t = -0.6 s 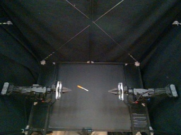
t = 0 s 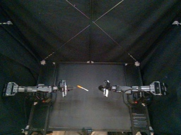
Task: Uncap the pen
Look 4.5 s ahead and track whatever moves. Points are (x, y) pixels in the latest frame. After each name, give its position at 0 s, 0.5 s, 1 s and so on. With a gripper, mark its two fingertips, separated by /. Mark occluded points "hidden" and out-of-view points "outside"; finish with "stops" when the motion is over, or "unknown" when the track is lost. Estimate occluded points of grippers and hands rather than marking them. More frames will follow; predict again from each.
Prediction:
robot's left gripper: (74, 88)/(74, 88) (76, 86)/(76, 89) (76, 85)/(76, 90) (75, 85)/(76, 90) (76, 84)/(76, 89) (79, 84)/(79, 89) stops
robot's right gripper: (101, 90)/(101, 90) (91, 92)/(91, 89) (87, 92)/(88, 87) (88, 93)/(89, 88) (89, 92)/(90, 90) (91, 89)/(91, 88) stops

